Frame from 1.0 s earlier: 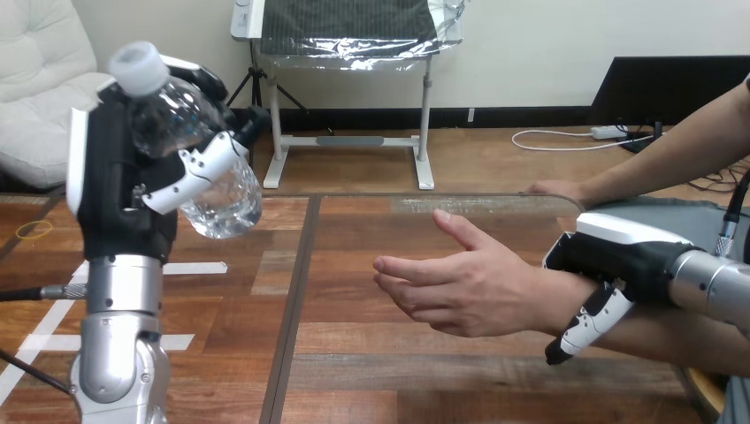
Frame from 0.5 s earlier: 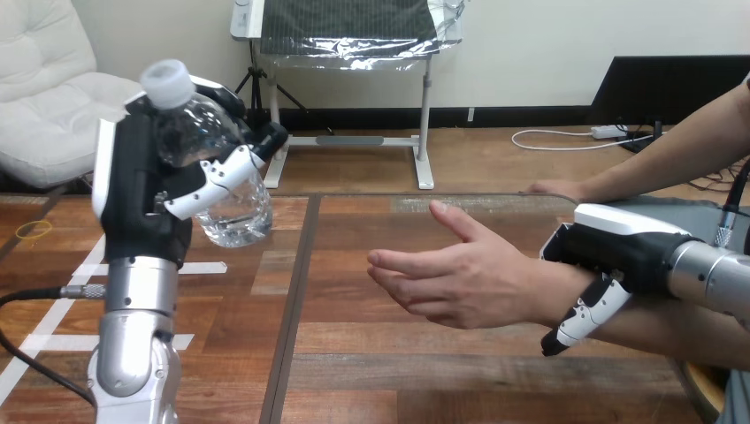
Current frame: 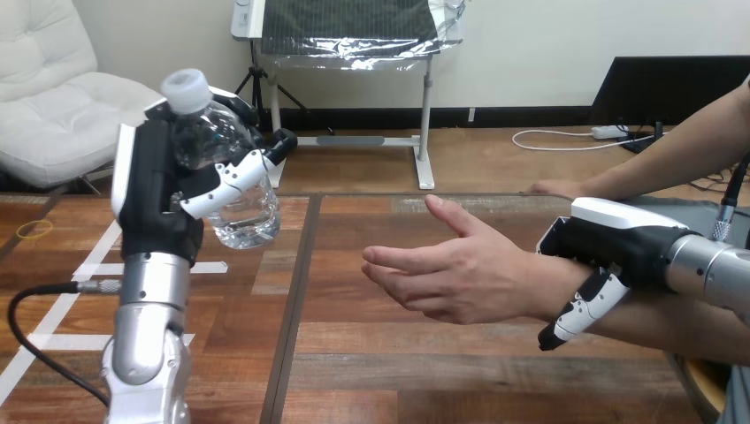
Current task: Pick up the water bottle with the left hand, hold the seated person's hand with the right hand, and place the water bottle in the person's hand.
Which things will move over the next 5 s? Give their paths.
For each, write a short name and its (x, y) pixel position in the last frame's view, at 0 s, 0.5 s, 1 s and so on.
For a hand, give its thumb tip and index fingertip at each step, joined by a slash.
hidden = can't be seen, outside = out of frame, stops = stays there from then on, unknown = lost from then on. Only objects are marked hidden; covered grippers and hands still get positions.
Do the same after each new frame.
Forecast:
clear plastic water bottle: (221, 164) (240, 177) (258, 190) (275, 203) (300, 198) (326, 188) (344, 178) (356, 168) (369, 161) (379, 156) (388, 155)
left robot hand: (289, 138)/(254, 117) (301, 156)/(270, 132) (314, 167)/(285, 146) (328, 179)/(300, 160) (351, 173)/(324, 153) (377, 161)/(351, 140) (396, 151)/(370, 129) (410, 140)/(384, 119) (425, 136)/(399, 114) (438, 135)/(412, 112) (446, 133)/(422, 102)
right robot hand: (545, 343)/(540, 257) (543, 336)/(538, 251) (534, 336)/(530, 251) (526, 335)/(522, 251) (508, 328)/(505, 244) (488, 319)/(487, 236) (481, 313)/(479, 231) (481, 309)/(479, 227) (483, 309)/(481, 227) (485, 309)/(483, 227) (489, 310)/(487, 228)
person's left hand: (427, 200)/(363, 253) (422, 194)/(359, 249) (414, 194)/(349, 255) (406, 193)/(339, 260) (395, 185)/(329, 253) (384, 175)/(319, 242) (387, 167)/(322, 231) (399, 160)/(333, 221) (413, 154)/(344, 215) (425, 154)/(351, 212) (433, 154)/(357, 212)

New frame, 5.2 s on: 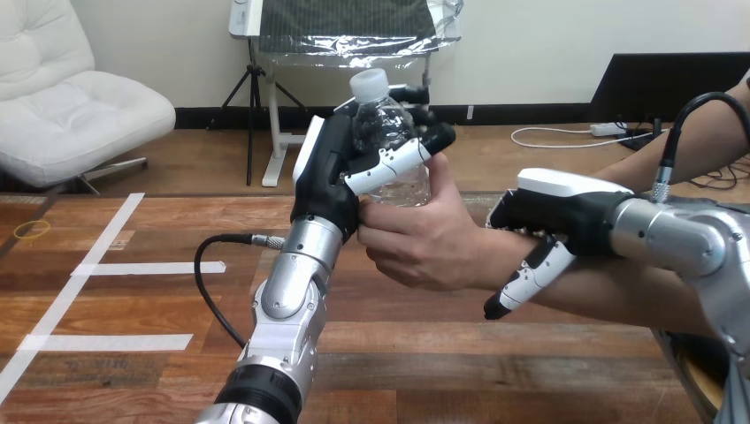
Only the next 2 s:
clear plastic water bottle: (391, 156) (400, 159) (407, 166) (415, 174) (420, 180)
left robot hand: (449, 132)/(425, 96) (434, 119)/(428, 85) (393, 110)/(416, 81) (331, 107)/(379, 75) (299, 109)/(350, 70)
right robot hand: (491, 312)/(490, 230) (488, 304)/(494, 235) (491, 293)/(495, 235) (500, 289)/(497, 227) (504, 287)/(500, 220)
person's left hand: (436, 153)/(360, 212) (436, 151)/(366, 216) (442, 153)/(373, 219) (451, 162)/(383, 224) (456, 169)/(388, 230)

